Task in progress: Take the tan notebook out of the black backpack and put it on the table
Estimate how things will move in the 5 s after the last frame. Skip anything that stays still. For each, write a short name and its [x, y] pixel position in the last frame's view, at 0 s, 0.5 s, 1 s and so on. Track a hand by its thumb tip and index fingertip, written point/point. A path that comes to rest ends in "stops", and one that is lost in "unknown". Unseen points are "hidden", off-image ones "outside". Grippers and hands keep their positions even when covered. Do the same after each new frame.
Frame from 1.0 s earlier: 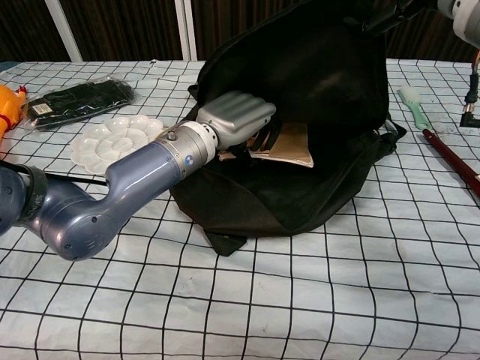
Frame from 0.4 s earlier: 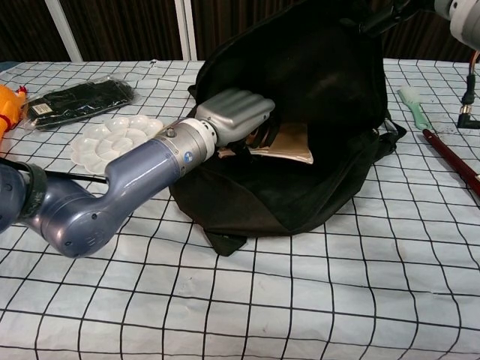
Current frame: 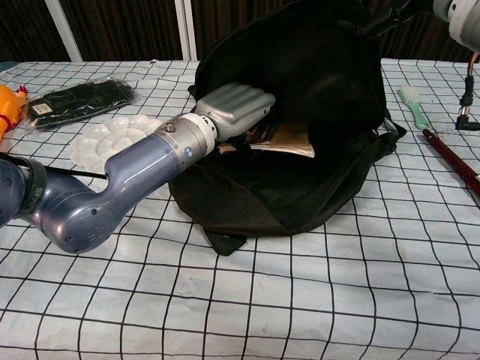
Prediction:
tan spiral notebook: [269, 137] [269, 135] [272, 115] [234, 75] [217, 16] [129, 2] [103, 2] [109, 16] [124, 36] [126, 83] [114, 117]
black backpack: [283, 128] [283, 126] [282, 124] [282, 125] [282, 125] [283, 125] [285, 138] [279, 156] stops
left robot hand: [255, 155]/[262, 141] [257, 147]/[263, 133] [269, 120]/[264, 103] [228, 52]/[229, 30] [203, 0]/[206, 0] [113, 0]/[120, 0] [90, 0]/[97, 0] [101, 0]/[109, 0] [118, 13]/[122, 7] [116, 71]/[119, 58] [84, 119]/[111, 84]
right robot hand: [338, 23]/[347, 7] [341, 23]/[349, 7] [341, 24]/[349, 7] [337, 27]/[346, 11] [340, 28]/[348, 11] [347, 23]/[354, 8] [351, 56]/[347, 36] [394, 164]/[349, 86] outside outside outside

